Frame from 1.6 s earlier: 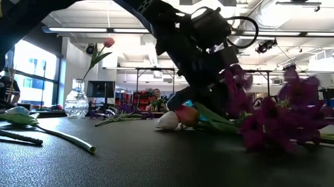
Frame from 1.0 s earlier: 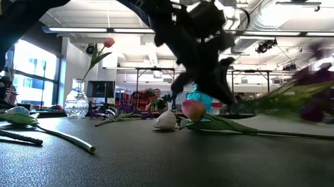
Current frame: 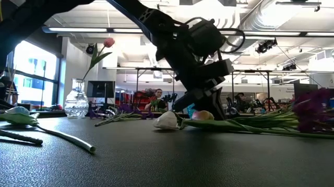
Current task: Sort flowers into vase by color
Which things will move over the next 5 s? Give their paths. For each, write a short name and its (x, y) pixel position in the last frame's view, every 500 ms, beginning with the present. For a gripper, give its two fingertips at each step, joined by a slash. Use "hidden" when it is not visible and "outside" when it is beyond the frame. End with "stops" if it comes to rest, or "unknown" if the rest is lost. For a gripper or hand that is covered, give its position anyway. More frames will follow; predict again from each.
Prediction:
magenta flower bunch: (287, 115) (274, 67) (262, 19) (212, 8) (171, 7) (159, 12) (162, 18) (169, 24) (187, 26) (206, 35) (204, 46)
left gripper: (221, 122)/(225, 121) (224, 85)/(227, 83) (227, 47)/(229, 45) (205, 12)/(206, 11) (172, 5)/(173, 4) (155, 18)/(156, 17) (158, 32)/(158, 30) (163, 42)/(163, 40) (163, 50)/(161, 48) (161, 58)/(160, 55) (161, 58)/(160, 55)
right gripper: outside outside (311, 27)/(316, 25) (299, 62)/(298, 56) (232, 81)/(230, 74) (178, 57)/(175, 48) (164, 39)/(159, 29) (160, 37)/(156, 31) (180, 36)/(178, 32) (201, 47)/(199, 44) (199, 60)/(197, 57)

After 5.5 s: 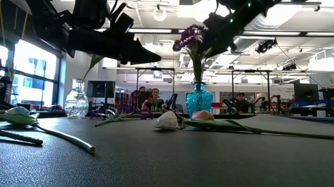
magenta flower bunch: (197, 55) (202, 56) (207, 56) stops
pale blue tulip: (41, 126) (41, 126) (41, 126) (41, 126) (41, 126) (41, 126) (42, 127) (44, 127) (62, 123) (104, 114) (95, 120)
left gripper: (161, 59)/(160, 57) (160, 63)/(160, 60) (159, 66)/(159, 63) (157, 63)/(158, 60) (146, 60)/(148, 57) (107, 74)/(112, 74) (80, 94)/(87, 92) (55, 114)/(65, 111) (49, 126)/(59, 122) (80, 111)/(87, 107) (60, 116)/(68, 109)
right gripper: (205, 58)/(196, 50) (222, 42)/(214, 36) (238, 37)/(231, 33) (241, 64)/(236, 56) (238, 69)/(233, 60) (237, 67)/(232, 58) (237, 66)/(232, 57) stops

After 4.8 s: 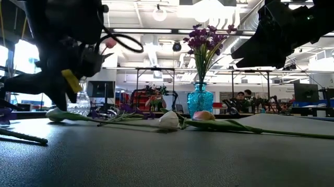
pale blue tulip: (94, 119) (98, 121) (107, 121) (108, 121) (105, 120) (101, 119) (102, 119) (104, 119) (102, 119) (95, 119) (89, 119)
left gripper: (65, 112)/(75, 103) (53, 122)/(59, 118) (88, 101)/(95, 97) (92, 100)/(100, 99) (92, 113)/(102, 115) (96, 118)/(101, 116) (101, 115)/(108, 112) (106, 112)/(116, 107) (105, 112)/(117, 106) (95, 115)/(109, 112) (85, 117)/(100, 116)
right gripper: (236, 65)/(231, 56) (236, 65)/(231, 56) (236, 65)/(231, 56) (236, 67)/(231, 58) (234, 71)/(229, 63) (232, 73)/(227, 66) (232, 72)/(226, 65) (231, 71)/(226, 63) (231, 70)/(225, 63) stops

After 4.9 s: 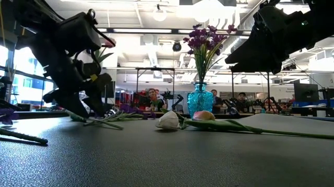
pale blue tulip: (90, 119) (85, 119) (85, 119) (74, 118) (84, 87) (98, 38) (100, 27) (95, 41) (91, 53) (89, 60) (91, 68)
purple flower bunch: (122, 116) (122, 116) (122, 116) (123, 116) (128, 116) stops
pink tulip: (95, 65) (95, 65) (96, 65) (96, 65) (96, 65) (96, 65) (95, 66) (94, 66) (91, 67) (85, 68) (89, 69)
left gripper: (87, 118)/(103, 116) (75, 114)/(91, 113) (75, 122)/(92, 119) (77, 122)/(83, 121) (94, 86)/(99, 84) (103, 26)/(107, 25) (101, 11)/(105, 10) (99, 29)/(103, 26) (97, 45)/(101, 41) (95, 51)/(100, 45) (96, 40)/(102, 35)

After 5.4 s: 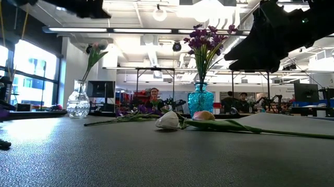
purple flower bunch: (130, 116) (130, 116) (130, 116) (130, 116) (129, 116) (127, 110) (140, 62) (136, 23) (135, 12) (140, 10) (141, 8)
left gripper: (105, 18)/(111, 17) (120, 29)/(124, 28) (123, 69)/(127, 66) (123, 85)/(130, 84) (123, 107)/(129, 106) (122, 113)/(126, 112) (130, 67)/(133, 64) (137, 20)/(139, 17) (141, 3)/(144, 1) (144, 1)/(147, 0) (144, 0)/(146, 0)
right gripper: (229, 68)/(224, 58) (229, 69)/(229, 58) (225, 95)/(220, 94) (226, 111)/(222, 109) (222, 109)/(218, 106) (214, 94)/(211, 91) (204, 72)/(202, 63) (198, 36)/(202, 20) (195, 18)/(201, 1) (194, 11)/(198, 1) (179, 5)/(184, 0)

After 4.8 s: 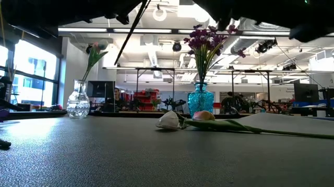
magenta flower bunch: (208, 56) (208, 56) (208, 56) (208, 56) (208, 56) (208, 56) (209, 59) (213, 61) (216, 60) (214, 58) (212, 59)
purple flower bunch: (141, 9) (141, 6) (142, 4) (152, 8) (174, 17) (193, 26) (195, 37) (199, 46) (203, 53) stops
left gripper: (145, 0)/(147, 0) (144, 0)/(147, 0) (146, 0)/(148, 0) (148, 8)/(150, 6) (149, 28)/(150, 24) (143, 45)/(144, 42) stops
right gripper: (192, 0)/(196, 0) (164, 6)/(168, 0) (148, 2)/(151, 0) (152, 5)/(151, 4) (171, 20)/(169, 16) (192, 37)/(189, 33) (195, 52)/(192, 43) (198, 57)/(193, 50) (205, 53)/(196, 50) (214, 39)/(205, 33) (222, 29)/(215, 21)

